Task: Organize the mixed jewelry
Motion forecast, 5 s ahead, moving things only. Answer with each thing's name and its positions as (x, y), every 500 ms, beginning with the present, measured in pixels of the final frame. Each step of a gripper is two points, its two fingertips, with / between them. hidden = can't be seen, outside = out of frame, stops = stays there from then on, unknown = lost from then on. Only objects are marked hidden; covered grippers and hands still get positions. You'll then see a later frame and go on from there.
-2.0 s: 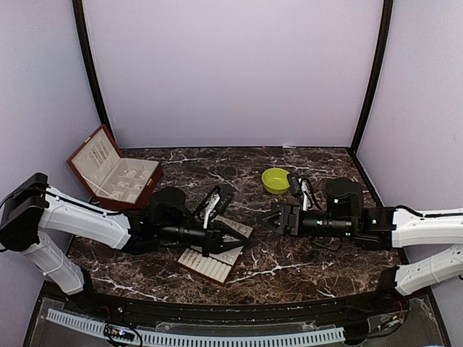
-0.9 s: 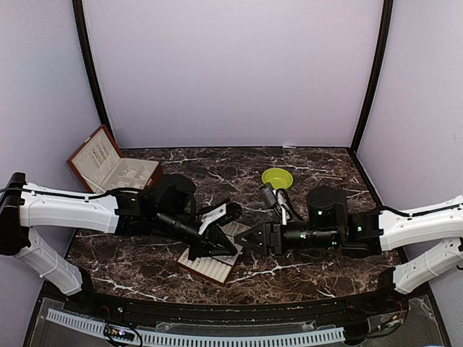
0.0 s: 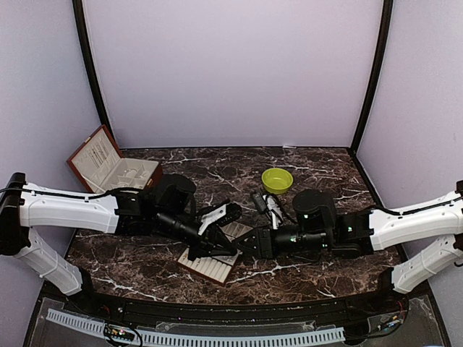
tiny earring: (237, 252) (237, 252) (237, 252) (237, 252) (237, 252) (237, 252) (237, 251) (237, 251) (235, 250) (232, 243) (231, 239)
robot's left gripper: (235, 253)/(235, 253) (235, 253)/(235, 253) (235, 253)/(235, 253) (235, 253)/(235, 254) (235, 253)/(235, 254) (235, 252)/(235, 252) (235, 252)/(235, 252) (235, 252)/(235, 252) (235, 251)/(235, 251) (228, 241)/(229, 241) (229, 240)/(229, 240)
robot's right gripper: (232, 245)/(238, 243) (233, 244)/(237, 243) (233, 246)/(237, 244) (234, 245)/(237, 243) (232, 243)/(240, 241) (231, 241)/(236, 240) (231, 242)/(238, 241) (233, 243)/(236, 242) (233, 242)/(238, 241) (229, 236)/(238, 237) (228, 234)/(235, 235)

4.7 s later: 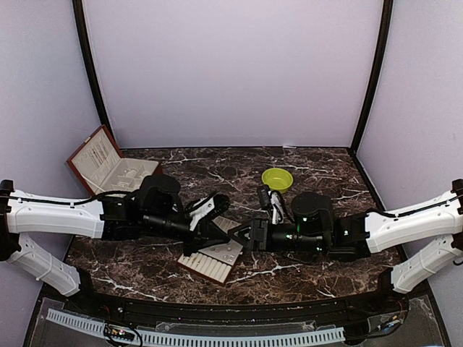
tiny earring: (231, 239) (231, 239) (231, 239) (231, 239) (231, 238) (230, 230) (236, 226) (235, 224) (229, 222) (225, 221) (222, 220)
robot's left gripper: (229, 240)/(229, 240) (229, 240)/(229, 240) (229, 240)/(229, 240) (229, 240)/(229, 240) (229, 239)/(229, 240) (228, 234)/(230, 246) (222, 223)/(227, 241) (214, 212)/(217, 221) (225, 230)/(227, 236) stops
robot's right gripper: (228, 234)/(238, 236) (227, 233)/(234, 234) (226, 232)/(232, 232) (227, 231)/(231, 231) (227, 230)/(230, 231) (229, 229)/(231, 229) (239, 227)/(242, 227) (238, 226)/(241, 226) (230, 220)/(233, 220) (226, 222)/(229, 222) (223, 222)/(226, 221)

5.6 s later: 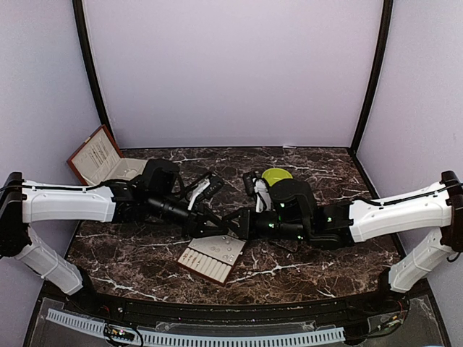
tiny earring: (221, 220) (220, 218) (215, 212) (214, 215) (215, 216) (216, 216) (220, 214) (230, 207) (233, 211) (228, 231) (227, 243)
robot's left gripper: (226, 229)/(227, 232) (226, 229)/(226, 230) (224, 232)/(224, 232) (221, 227)/(221, 228) (221, 227)/(221, 228) (221, 227)/(221, 228) (221, 227)/(221, 228) (220, 219)/(221, 236) (187, 175)/(196, 188) (178, 172)/(189, 183) (178, 174)/(189, 185)
robot's right gripper: (222, 221)/(225, 221) (221, 219)/(226, 219) (216, 215)/(226, 216) (215, 216)/(219, 216) (215, 216)/(220, 216) (216, 218)/(219, 218) (216, 218)/(219, 218) (222, 215)/(224, 215) (240, 211)/(242, 211) (231, 238)/(233, 238) (230, 244)/(232, 244)

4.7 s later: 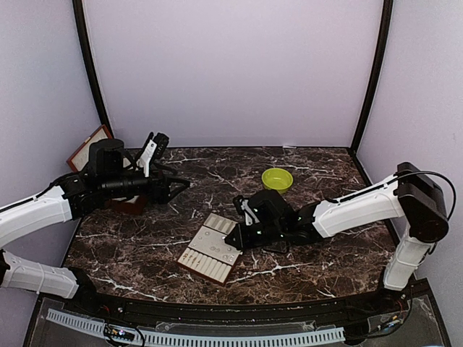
tiny earring: (225, 241) (230, 245) (236, 249) (235, 249) (234, 249) (232, 251) (231, 254) (227, 256) (223, 257) stops
robot's right gripper: (226, 241)/(228, 241) (233, 246)/(235, 246) (238, 249)/(240, 249) (236, 248)/(238, 247) (235, 247)/(237, 247) (235, 248)/(237, 247) (233, 249)/(235, 248) (230, 250)/(232, 249) (226, 252)/(229, 251) (223, 253)/(227, 251) (222, 255)/(226, 253)

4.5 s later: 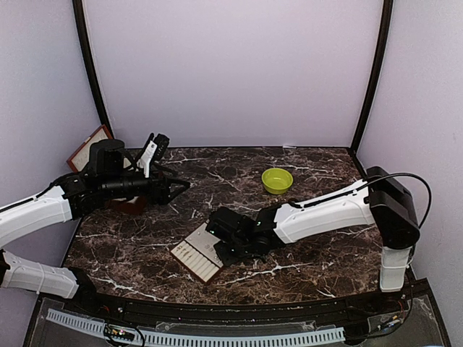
robot's right gripper: (223, 253)/(227, 251) (222, 255)/(227, 253) (225, 254)/(230, 252) (223, 256)/(233, 252) (224, 248)/(234, 245) (229, 246)/(233, 244) (230, 249)/(232, 248) (228, 247)/(230, 246) (227, 249)/(228, 248) stops

